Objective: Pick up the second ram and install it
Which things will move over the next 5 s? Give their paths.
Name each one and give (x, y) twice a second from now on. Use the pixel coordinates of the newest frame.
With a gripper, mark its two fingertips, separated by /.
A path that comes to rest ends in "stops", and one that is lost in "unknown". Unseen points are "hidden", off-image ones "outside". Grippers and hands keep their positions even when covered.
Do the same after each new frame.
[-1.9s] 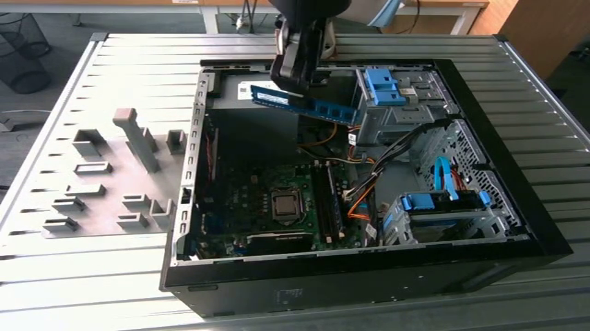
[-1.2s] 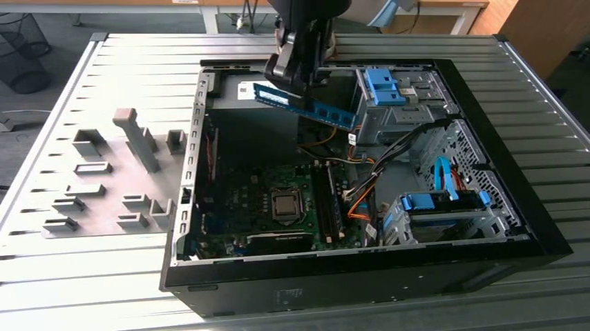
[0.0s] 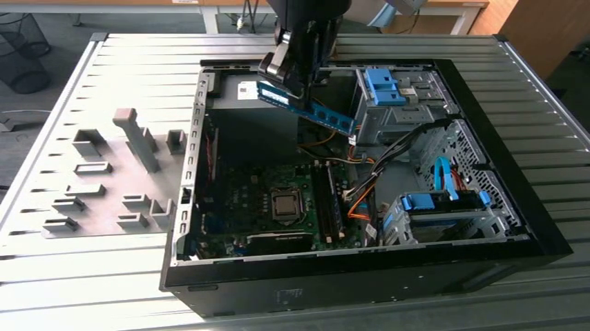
blue RAM stick: (304, 108) (304, 109) (305, 110) (305, 112) (305, 115) (305, 118) (305, 120) (305, 122) stops

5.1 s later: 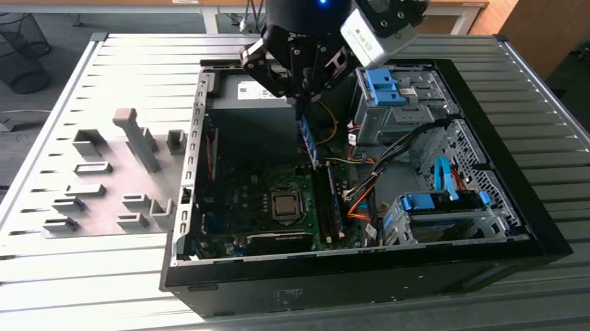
blue RAM stick: (305, 127) (310, 131) (315, 135) (320, 139) (325, 143) (324, 145) (323, 147) (323, 151) (325, 155) (327, 159) (327, 162)
gripper: (302, 122)/(299, 122) (302, 122)/(299, 122) (309, 124)/(307, 124) (320, 128)/(317, 129) (324, 133)/(321, 133) (323, 135)/(320, 135) (322, 136)/(319, 136) (320, 139)/(317, 139) (323, 143)/(320, 143) (324, 146)/(321, 147) (324, 150)/(321, 150)

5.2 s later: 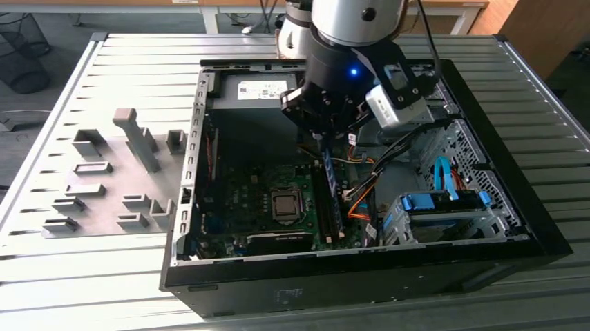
blue RAM stick: (327, 164) (328, 167) (328, 169) (328, 170) (328, 170) (328, 171) (329, 174) (329, 176) (329, 179) stops
gripper: (325, 152)/(322, 152) (326, 156)/(324, 156) (326, 158)/(324, 158) (326, 158)/(324, 158) (326, 158)/(324, 158) (327, 160)/(325, 160) (327, 164)/(325, 164) (327, 168)/(324, 168) stops

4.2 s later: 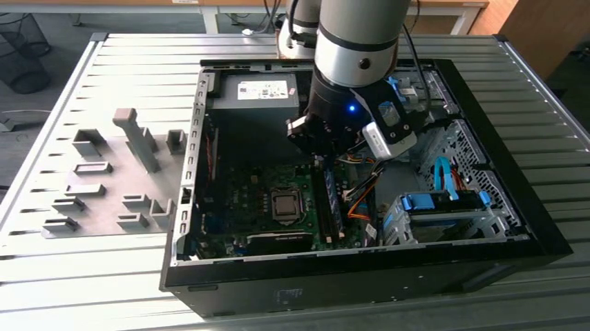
blue RAM stick: (329, 180) (329, 181) (329, 182) (329, 183) (328, 184) (328, 186) (327, 187) (327, 189) (328, 193) stops
gripper: (326, 171)/(324, 171) (326, 171)/(324, 171) (326, 171)/(324, 171) (326, 172)/(323, 172) (325, 174)/(323, 174) (325, 177)/(322, 177) (324, 179)/(322, 179) (324, 181)/(322, 181) (324, 186)/(322, 186) stops

